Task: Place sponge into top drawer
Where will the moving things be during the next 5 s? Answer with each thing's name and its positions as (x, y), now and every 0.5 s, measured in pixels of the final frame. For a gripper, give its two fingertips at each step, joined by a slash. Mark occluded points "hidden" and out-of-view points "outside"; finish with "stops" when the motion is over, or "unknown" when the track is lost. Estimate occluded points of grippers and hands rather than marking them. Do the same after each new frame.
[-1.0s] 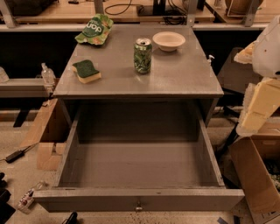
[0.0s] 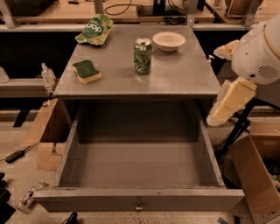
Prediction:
robot gripper with yellow fingers: (211, 122)/(214, 53) (180, 111)/(201, 51) (150, 90)/(192, 48) (147, 82)/(192, 44) (130, 84)/(173, 47) (105, 90)/(145, 54) (86, 90)/(124, 57) (79, 83)/(117, 54) (75, 78)/(110, 53) (74, 76)/(107, 55) (73, 77)/(105, 56)

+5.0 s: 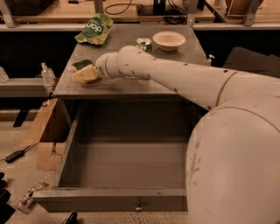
green and yellow sponge: (86, 71) (86, 71) (86, 69) (85, 69) (84, 70) (82, 62) (91, 73) (106, 92) (120, 112) (124, 109) (124, 125)
robot gripper with yellow fingers: (73, 77)/(105, 56) (74, 77)/(100, 60) (78, 74)/(93, 64) (77, 74)/(92, 65) (77, 74)/(91, 65) (77, 67)/(91, 57) (87, 79)/(100, 67) (102, 101)/(115, 85) (117, 122)/(130, 104) (122, 119)/(135, 100) (122, 134)/(133, 117)

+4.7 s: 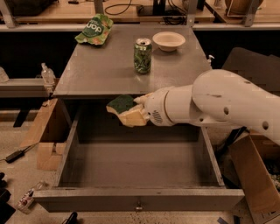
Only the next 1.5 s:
green and yellow sponge: (124, 109) (124, 133) (125, 146) (126, 151)
robot gripper with yellow fingers: (121, 119)/(134, 100) (123, 142)/(133, 125) (125, 154)/(132, 138) (126, 159)/(132, 142)

